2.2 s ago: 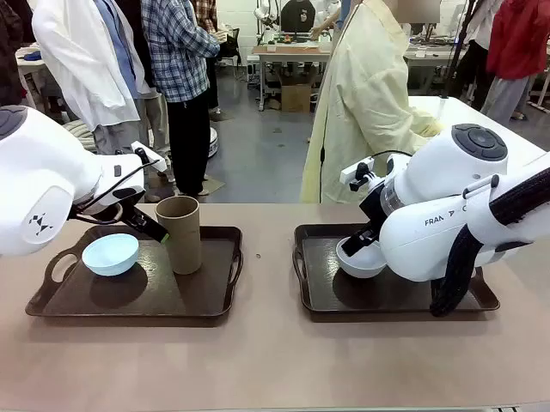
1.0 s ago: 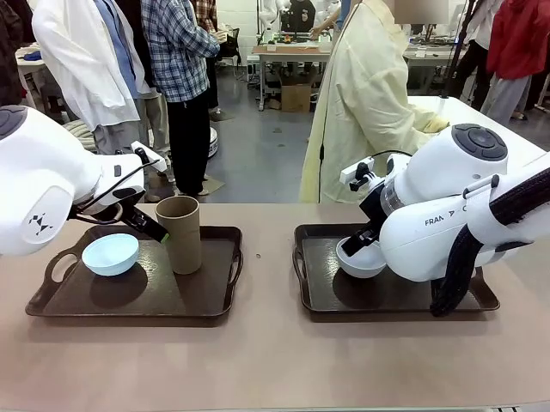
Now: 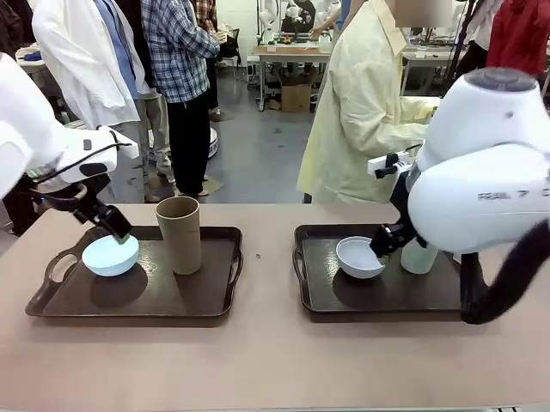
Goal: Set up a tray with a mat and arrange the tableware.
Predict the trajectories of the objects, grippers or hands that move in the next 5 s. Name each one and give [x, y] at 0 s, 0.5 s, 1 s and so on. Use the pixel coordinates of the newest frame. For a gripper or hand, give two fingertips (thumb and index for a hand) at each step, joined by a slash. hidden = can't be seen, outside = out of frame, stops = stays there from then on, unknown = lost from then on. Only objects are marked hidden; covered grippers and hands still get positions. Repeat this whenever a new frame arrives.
blue cloth mat: hidden [445, 130] [434, 140] [391, 149] [369, 159] [370, 170] [376, 180] [374, 183] [369, 181] [373, 171] [377, 162]
hand on the left: outside [443, 130]/[446, 136] [425, 135]/[427, 144] [374, 142]/[376, 152] [345, 147]/[347, 158] [343, 156]/[343, 166] [346, 166]/[344, 174] [344, 168]/[341, 175] [337, 167]/[335, 174] [337, 162]/[338, 175] [340, 155]/[343, 171]
hand on the right: [437, 112]/[440, 116] [439, 116]/[445, 120] [431, 118]/[437, 124] [396, 127]/[405, 133] [382, 139]/[392, 145] [390, 150]/[398, 158] [402, 162]/[409, 171] [401, 164]/[409, 173] [394, 161]/[402, 170] [388, 141]/[396, 148] [382, 122]/[390, 127]
robot's left gripper: [126, 238]/[92, 219] [96, 251]/[59, 234] [59, 232]/[32, 228] [8, 211]/[4, 229] outside stops
robot's right gripper: [419, 245]/[380, 259] [470, 249]/[421, 265] [521, 240]/[476, 237] outside outside stops

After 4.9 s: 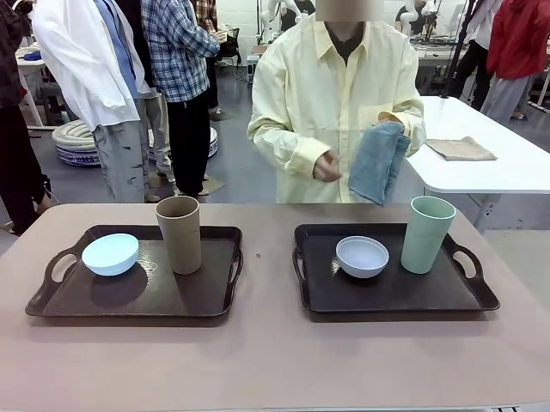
blue cloth mat: [378, 162] [373, 162] [368, 161] [365, 160] [367, 160] [357, 165] [359, 146] [363, 135] [358, 126] [358, 128] [360, 132]
hand on the left: [338, 158]/[341, 175] [347, 141]/[351, 155] [356, 125]/[360, 135] [364, 112]/[369, 120] [368, 117]/[372, 124] [356, 122]/[361, 128] [322, 107]/[326, 113] [302, 100]/[306, 107] outside outside [370, 64]/[374, 69]
hand on the right: [382, 122]/[391, 127] [381, 121]/[388, 127] [379, 119]/[384, 126] [379, 119]/[382, 127] [379, 122]/[384, 129] [381, 122]/[385, 129] [419, 114]/[420, 122] [439, 112]/[436, 120] [431, 116]/[427, 122] [409, 97]/[404, 104] [382, 73]/[377, 79]
robot's left gripper: outside outside [52, 163]/[41, 178] [156, 159]/[130, 170] [228, 197]/[194, 204] [229, 196]/[196, 202] [262, 200]/[227, 206] [311, 217]/[273, 222] [333, 239]/[295, 239] [338, 237]/[300, 237] [355, 242]/[314, 236]
robot's right gripper: outside outside outside outside/[546, 218] [545, 226]/outside [547, 225]/outside [531, 216]/[544, 241] [508, 196]/[527, 225] [489, 198]/[507, 221] [487, 199]/[506, 222] [472, 207]/[492, 228]

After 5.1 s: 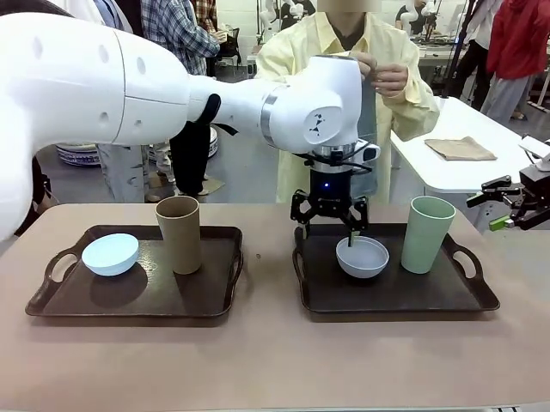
blue cloth mat: [361, 133] [373, 129] [371, 118] [356, 118] [351, 124] [355, 129] [352, 132] [352, 137] [354, 142] [354, 161] [352, 153]
hand on the left: [370, 64]/[374, 69] outside outside outside outside outside outside outside [318, 104]/[321, 109] [293, 101]/[296, 108] [282, 93]/[286, 100]
hand on the right: [377, 68]/[372, 75] [395, 53]/[390, 60] [410, 56]/[405, 63] [390, 78]/[385, 84] [369, 83]/[365, 87] [371, 89]/[366, 95] [370, 98]/[365, 103] [383, 101]/[378, 106] [400, 102]/[394, 107] [428, 98]/[422, 105] [434, 88]/[429, 96]
robot's left gripper: [352, 244]/[311, 237] [345, 248]/[305, 241] [345, 245]/[305, 239] [345, 247]/[305, 241] [345, 245]/[305, 241] [341, 245]/[302, 243] [343, 251]/[306, 249] [351, 251]/[313, 249] [349, 255]/[320, 254] [345, 258]/[337, 258] [345, 257]/[339, 257]
robot's right gripper: [471, 207]/[492, 228] [457, 204]/[477, 225] [447, 209]/[466, 229] [449, 209]/[467, 229] [429, 214]/[448, 234] [421, 225]/[443, 244] [417, 233]/[441, 253] [406, 235]/[431, 256] [401, 238]/[422, 256] [401, 238]/[421, 256] [405, 247]/[409, 250]

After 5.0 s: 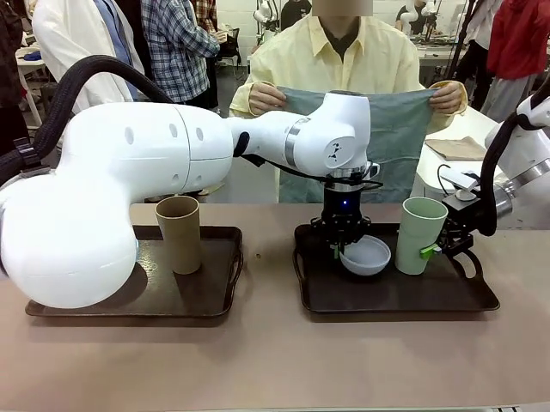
pale lavender bowl: [365, 255] [361, 243] [359, 225] [360, 200] [362, 190] stops
green cup: [419, 235] [432, 221] [448, 201] [469, 170] [478, 158] stops
blue cloth mat: [352, 153] [346, 165] [345, 168] [351, 158] [364, 172] [381, 202] [392, 232] [394, 262] [395, 281] [394, 278] [394, 274]
hand on the left: [282, 93]/[286, 100] outside outside [282, 96]/[286, 101] [287, 127]/[292, 134] [296, 178]/[302, 189] [302, 220]/[306, 234] [302, 249]/[299, 266] [301, 249]/[293, 265] [299, 220]/[291, 230] [297, 217]/[291, 226]
hand on the right: [434, 88]/[429, 96] [417, 101]/[412, 108] [414, 103]/[409, 111] [432, 91]/[426, 101] [455, 119]/[448, 130] [481, 172]/[474, 185] [498, 215]/[495, 231] [502, 245]/[509, 260] [476, 245]/[488, 257] [434, 217]/[444, 224] [432, 215]/[442, 221]
robot's left gripper: [345, 257]/[339, 257] [342, 255]/[340, 255] [336, 208]/[334, 208] [333, 188]/[331, 188] stops
robot's right gripper: [405, 247]/[409, 250] [405, 235]/[426, 254] [432, 194]/[458, 216] [447, 165]/[477, 186] stops

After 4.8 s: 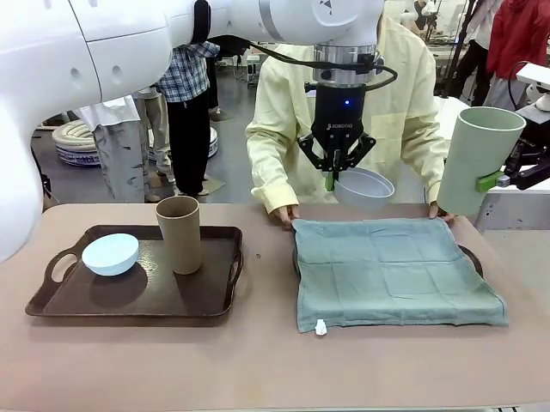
pale lavender bowl: [363, 189] [363, 189] [367, 198] [372, 213] [374, 224] [373, 233] [373, 242] [366, 242] [363, 251] [362, 255] [361, 256]
green cup: [478, 160] [478, 160] [469, 174] [454, 197] [447, 213] [444, 226] [441, 238] [444, 236] [435, 244] [430, 248] [429, 247]
hand on the left: [297, 217]/[291, 226] outside outside outside outside outside outside [412, 165]/[416, 169] [443, 152]/[446, 157] [473, 153]/[476, 157] outside
hand on the right: [432, 215]/[442, 221] outside outside outside outside outside [376, 173]/[371, 182] [411, 135]/[414, 137] [427, 121]/[432, 119] [431, 128]/[436, 129] outside
robot's left gripper: [334, 189]/[332, 189] [334, 189]/[332, 189] [334, 189]/[332, 189] [344, 205]/[342, 205] [346, 234]/[344, 235] [354, 243]/[352, 243] [349, 246]/[347, 246] [344, 244]/[342, 245] [341, 254]/[339, 254] [344, 257]/[335, 258] [345, 261]/[329, 262]
robot's right gripper: [447, 166]/[477, 186] [447, 166]/[477, 186] [447, 166]/[477, 186] [433, 188]/[462, 210] [417, 232]/[445, 253] [416, 241]/[443, 262] [417, 240]/[443, 261] [421, 237]/[448, 259] [411, 246]/[437, 268] [408, 251]/[433, 272] [408, 248]/[437, 272]

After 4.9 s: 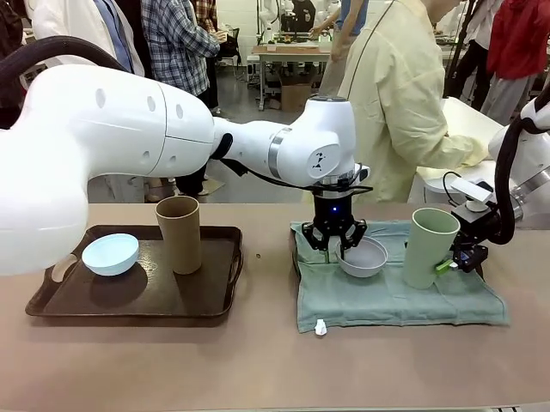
beige cloth mat: [460, 149] [460, 149] [456, 140] [446, 118] [436, 129] [398, 139] [323, 140] hidden hidden [209, 152] [182, 161]
hand on the left: outside [490, 154]/[495, 159] [477, 147]/[480, 152] [463, 125]/[464, 131] [434, 129]/[435, 136] [381, 135]/[384, 144] [299, 128]/[301, 138] outside outside [192, 127]/[186, 133] [157, 139]/[149, 147]
hand on the right: outside outside [449, 124]/[454, 126] [437, 106]/[445, 108] [432, 114]/[439, 117] [411, 125]/[417, 130] [347, 128]/[351, 137] [298, 133]/[298, 142] [258, 141]/[256, 150] [235, 152]/[232, 160] [212, 153]/[213, 163]
robot's left gripper: [344, 262]/[332, 262] [353, 250]/[322, 252] [349, 242]/[308, 243] [314, 213]/[270, 210] [270, 191]/[225, 182] [250, 180]/[201, 169] [251, 187]/[203, 175] [252, 185]/[204, 174] [251, 186]/[204, 174] [183, 206]/[137, 200] [101, 212]/[55, 219]
robot's right gripper: [408, 248]/[436, 273] [420, 242]/[448, 266] [442, 239]/[466, 257] [472, 207]/[476, 211] [494, 204]/[475, 203] [535, 183]/[504, 187] [534, 186]/[503, 188] [534, 185]/[503, 188] [534, 185]/[504, 188] outside/[530, 190] outside

